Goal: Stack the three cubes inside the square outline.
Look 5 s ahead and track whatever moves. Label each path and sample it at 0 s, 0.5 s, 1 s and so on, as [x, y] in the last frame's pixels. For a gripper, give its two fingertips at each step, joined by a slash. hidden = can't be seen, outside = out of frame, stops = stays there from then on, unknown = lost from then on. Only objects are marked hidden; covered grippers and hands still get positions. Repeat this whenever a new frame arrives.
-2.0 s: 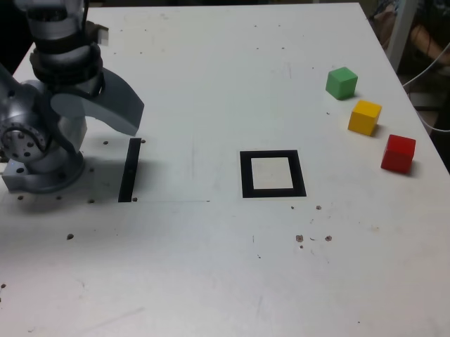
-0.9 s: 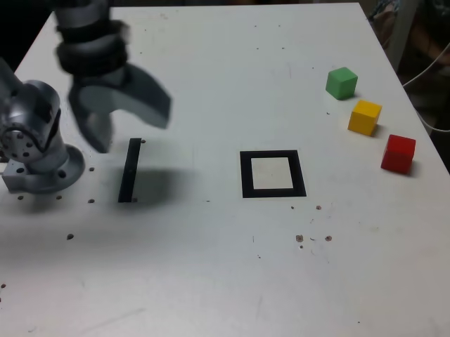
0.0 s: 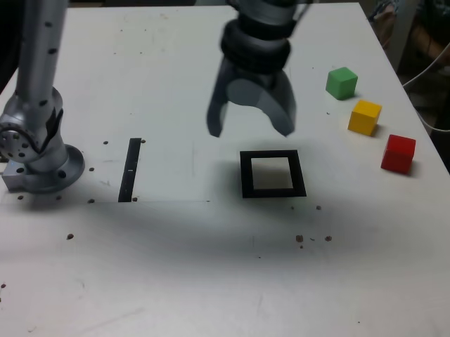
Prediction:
red cube: [399, 154] [399, 154] [399, 154] [399, 154] [399, 154] [398, 153] [395, 153] [392, 152] [389, 150] [381, 137] [323, 109]
gripper: [280, 146]/[220, 127] [329, 180]/[276, 153] outside/[375, 111] outside/[399, 120] [429, 155]/[361, 141] [430, 166]/[370, 152] [421, 168]/[370, 155] [413, 170]/[373, 159] [400, 170]/[376, 164] [397, 161]/[381, 156] [333, 127]/[316, 122]

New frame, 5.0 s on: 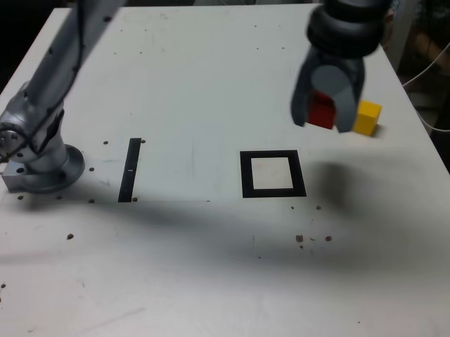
red cube: [323, 109] [274, 117] [263, 145] [272, 161] stops
gripper: [333, 127]/[316, 122] [287, 130]/[270, 128] [267, 160]/[251, 157] [277, 175]/[261, 173] [319, 175]/[258, 165] [331, 141]/[269, 124] [387, 112]/[323, 90] [384, 129]/[334, 106] [386, 134]/[343, 114] [374, 127]/[346, 116] [362, 124]/[351, 121]

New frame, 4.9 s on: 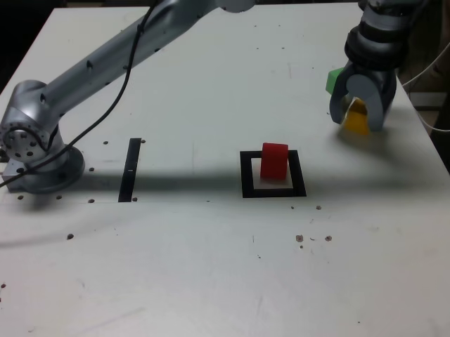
yellow cube: [359, 117] [359, 110] [313, 100] [283, 116] [276, 135] [275, 141] stops
gripper: [363, 125]/[351, 120] [364, 117]/[353, 114] [314, 105]/[303, 103] [286, 126]/[274, 123] [275, 143]/[263, 141] [301, 157]/[265, 148] [318, 155]/[254, 138] [329, 110]/[266, 92] [326, 81]/[275, 54] [343, 87]/[298, 56] [352, 94]/[311, 64]

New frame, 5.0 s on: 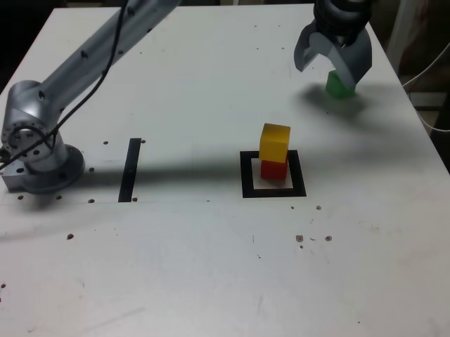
green cube: [342, 84] [342, 84] [340, 83] [336, 83] [335, 82] [323, 46] [304, 51] [282, 89] [271, 111] [271, 118] [273, 122]
gripper: [352, 94]/[311, 64] [360, 99]/[323, 74] [346, 94]/[324, 81] [341, 92]/[328, 84] [337, 87]/[329, 83] [326, 52]/[317, 49] [308, 54]/[297, 52] [283, 104]/[272, 100] [278, 115]/[266, 111] [274, 128]/[262, 124] [316, 146]/[256, 124]

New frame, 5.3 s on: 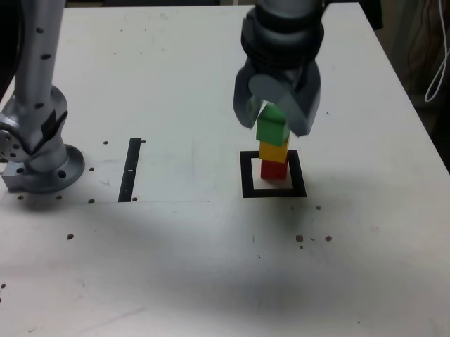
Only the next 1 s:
gripper: [323, 139]/[257, 116] [288, 97]/[218, 76] [186, 111]/[123, 87]

